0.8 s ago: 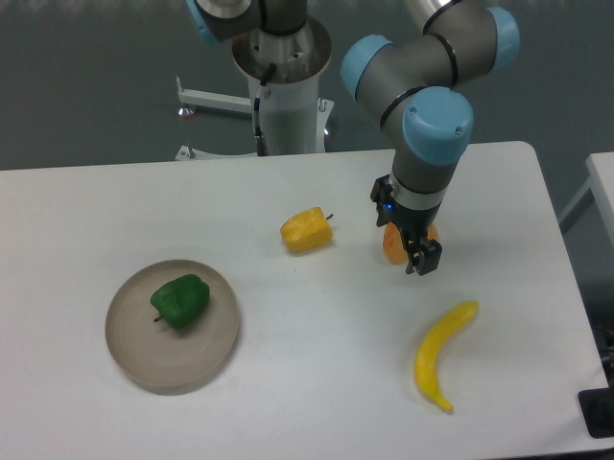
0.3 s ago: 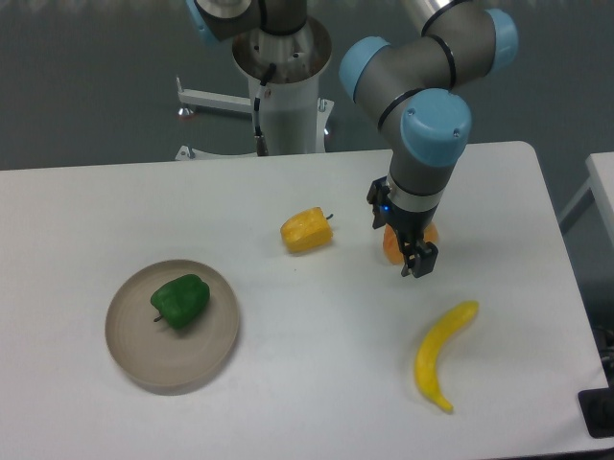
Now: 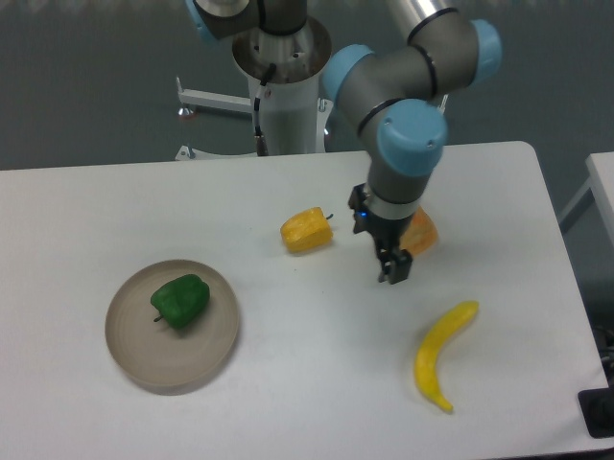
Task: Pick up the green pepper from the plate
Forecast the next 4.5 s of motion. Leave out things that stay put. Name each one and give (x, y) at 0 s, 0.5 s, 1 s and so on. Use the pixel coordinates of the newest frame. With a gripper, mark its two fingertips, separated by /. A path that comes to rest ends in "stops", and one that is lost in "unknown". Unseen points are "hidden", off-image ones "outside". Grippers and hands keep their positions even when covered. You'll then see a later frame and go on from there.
green pepper: (180, 301) (180, 301) (180, 301) (180, 301) (180, 301) (179, 302) (205, 295) (299, 265) (364, 251) (393, 238)
gripper: (387, 278)/(363, 233) (294, 285)/(276, 239) (233, 286)/(203, 247) (203, 304)/(167, 271) (196, 309)/(162, 276) (186, 314)/(173, 302) (211, 303)/(200, 294) (302, 273)/(287, 262) (380, 264)/(367, 251) (407, 245)/(395, 230)

